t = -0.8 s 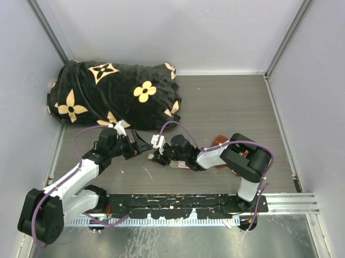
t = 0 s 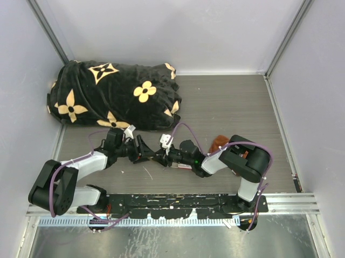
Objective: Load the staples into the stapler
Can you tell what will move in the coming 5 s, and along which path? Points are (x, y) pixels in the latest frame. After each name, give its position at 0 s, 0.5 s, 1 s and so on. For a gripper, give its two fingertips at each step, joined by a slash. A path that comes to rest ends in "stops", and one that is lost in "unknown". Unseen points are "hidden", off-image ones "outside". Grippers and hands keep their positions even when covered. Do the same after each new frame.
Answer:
small beige stapler: (154, 156) (155, 154) (158, 153) (168, 155) (172, 159) (172, 160) (162, 149) (141, 152) (137, 155) stops
robot's left gripper: (150, 159)/(156, 155) (152, 157)/(155, 154) (154, 155)/(157, 152) (163, 153)/(166, 153) (170, 158)/(172, 159) (170, 158)/(171, 159) (155, 148)/(158, 148) (133, 154)/(137, 151) (122, 155)/(135, 147) (87, 131)/(100, 120) (93, 139)/(109, 132)
robot's right gripper: (152, 158)/(154, 153) (153, 158)/(156, 151) (156, 158)/(166, 143) (172, 150)/(183, 141) (174, 167)/(176, 158) (172, 172)/(172, 167) (173, 155)/(182, 146) (183, 147)/(196, 139) (186, 144)/(201, 138) (227, 117)/(244, 123) (237, 135)/(254, 141)

